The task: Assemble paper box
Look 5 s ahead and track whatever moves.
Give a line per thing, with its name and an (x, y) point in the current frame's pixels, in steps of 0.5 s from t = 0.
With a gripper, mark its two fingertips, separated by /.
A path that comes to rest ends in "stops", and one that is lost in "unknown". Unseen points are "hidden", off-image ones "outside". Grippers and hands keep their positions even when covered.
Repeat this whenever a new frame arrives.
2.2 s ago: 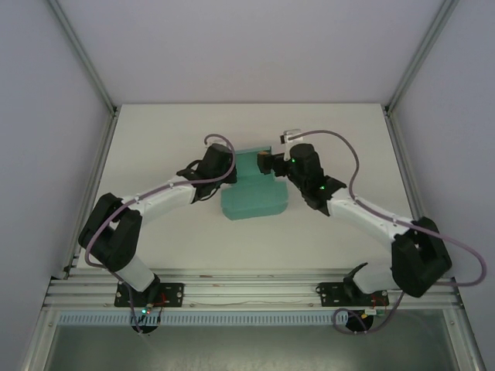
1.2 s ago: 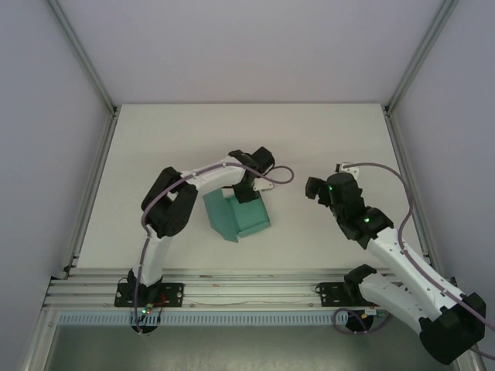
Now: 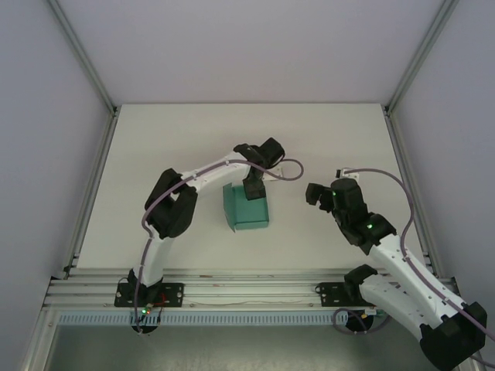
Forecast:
teal paper box: (244, 202) (244, 202) (244, 202) (241, 197) (237, 187) (241, 184) (244, 182) stops
robot's left gripper: (251, 166)/(256, 191) (226, 115)/(250, 133) (165, 174)/(192, 169) (161, 181)/(188, 174) (161, 182)/(188, 175) (162, 182)/(189, 175) (173, 177)/(198, 172) (198, 164)/(220, 172) (211, 160)/(227, 172) (218, 163)/(226, 170) (224, 165)/(224, 165)
robot's right gripper: (309, 190)/(338, 189) (300, 190)/(328, 184) (255, 193)/(261, 170) (242, 192)/(244, 181) (253, 185)/(257, 180) (264, 195)/(269, 194) (255, 205)/(264, 203) (256, 180)/(282, 167) (255, 168)/(270, 149) (260, 169)/(267, 158) (263, 166)/(265, 164)

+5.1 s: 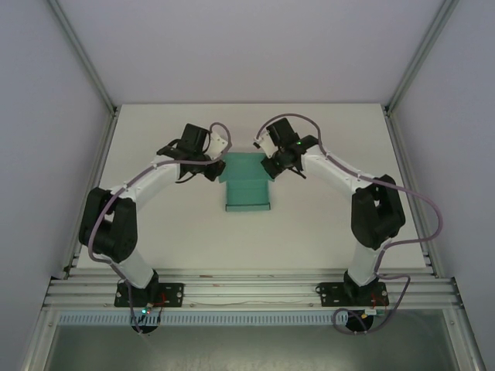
teal paper box: (247, 180) (246, 176) (247, 175) (248, 175) (246, 177) (247, 183) (245, 188) (242, 194) (242, 195) (241, 193) (241, 191)
robot's left gripper: (224, 166)/(224, 166) (226, 160)/(226, 160) (230, 159)/(230, 159) (230, 162)/(231, 162) (231, 165)/(231, 165) (230, 178)/(236, 178) (212, 176)/(237, 176) (201, 175)/(225, 167) (217, 189)/(235, 182) (219, 195)/(235, 189) (218, 194)/(233, 189)
robot's right gripper: (264, 165)/(264, 165) (263, 162)/(264, 162) (263, 161)/(263, 160) (262, 161)/(262, 161) (262, 167)/(262, 166) (264, 174)/(264, 174) (262, 179)/(262, 178) (259, 182)/(260, 182) (258, 189)/(260, 188) (257, 206)/(267, 200) (261, 210)/(285, 199)

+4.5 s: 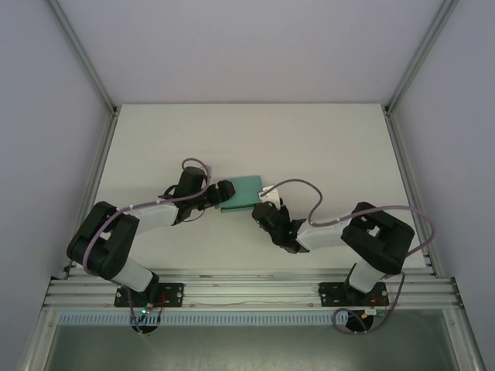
teal paper box: (241, 193) (241, 191) (242, 189) (242, 190) (242, 190) (243, 189) (244, 186) (264, 171) (266, 175) (268, 179) (270, 180)
robot's left gripper: (219, 195)/(235, 189) (218, 194)/(233, 189) (224, 190)/(232, 188) (223, 191)/(228, 189) (222, 191)/(225, 188) (223, 191)/(224, 189) (218, 186)/(227, 178) (227, 165)/(249, 181) (247, 171)/(262, 199) (250, 177)/(259, 205) (254, 171)/(262, 194)
robot's right gripper: (256, 206)/(267, 200) (261, 210)/(284, 199) (270, 194)/(296, 188) (256, 180)/(277, 181) (249, 187)/(268, 189) (243, 181)/(256, 186) (247, 178)/(254, 181) (268, 164)/(275, 169) (275, 164)/(281, 173) (272, 170)/(276, 180) (273, 172)/(277, 182)

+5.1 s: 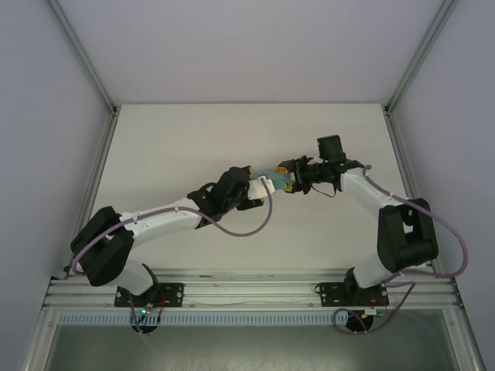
teal paper box: (270, 181) (268, 183) (261, 184) (252, 202) (255, 200) stops
robot's left gripper: (255, 172)/(262, 192) (256, 176)/(260, 189) (253, 180)/(256, 192) (245, 200)/(245, 211) (252, 195)/(252, 207) (252, 195)/(253, 207) (252, 195)/(253, 207) (253, 194)/(254, 207) (253, 193)/(254, 205) (253, 189)/(256, 205) (248, 175)/(257, 201)
robot's right gripper: (273, 173)/(276, 183) (271, 173)/(275, 185) (276, 170)/(286, 188) (310, 159)/(335, 162) (297, 180)/(314, 173) (277, 186)/(288, 178) (276, 188)/(280, 185) stops

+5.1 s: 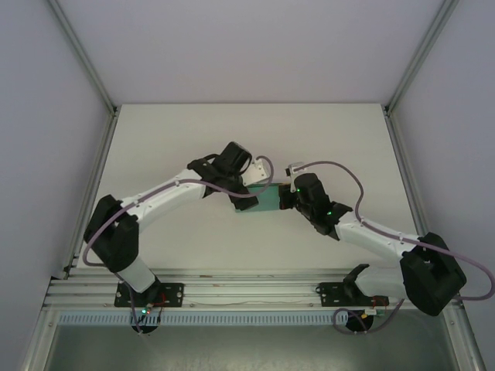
robot's left gripper: (245, 172)/(255, 199) (223, 173)/(233, 186) (230, 182)/(233, 186) (235, 184)/(235, 184) (235, 184)/(236, 184) (238, 184)/(238, 184) (238, 184)/(238, 184) (238, 190)/(239, 190) (240, 191)/(240, 191) (242, 192)/(242, 192) (237, 193)/(243, 194)
robot's right gripper: (278, 187)/(278, 187) (276, 186)/(276, 186) (275, 185)/(275, 185) (276, 185)/(276, 185) (275, 187)/(275, 187) (277, 186)/(277, 186) (277, 187)/(277, 187) (277, 189)/(277, 189) (274, 193)/(280, 191) (274, 185)/(291, 181) (280, 189)/(287, 188)

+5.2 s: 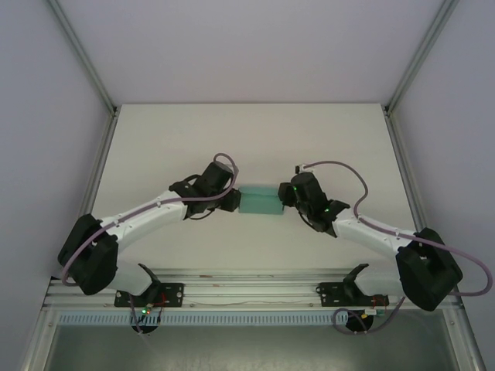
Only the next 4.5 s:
robot's left gripper: (231, 195)/(238, 197) (218, 186)/(240, 189) (229, 182)/(243, 182) (239, 189)/(242, 188) (240, 189)/(240, 189) (239, 190)/(243, 190) (223, 181)/(246, 181) (195, 165)/(222, 163) (185, 180)/(213, 178) (183, 180)/(211, 178)
robot's right gripper: (279, 189)/(285, 188) (278, 188)/(284, 188) (278, 188)/(284, 187) (278, 189)/(283, 188) (278, 187)/(278, 187) (276, 191)/(279, 190) (273, 188)/(284, 185) (260, 200)/(274, 175) (262, 209)/(264, 183) (266, 207)/(266, 192)

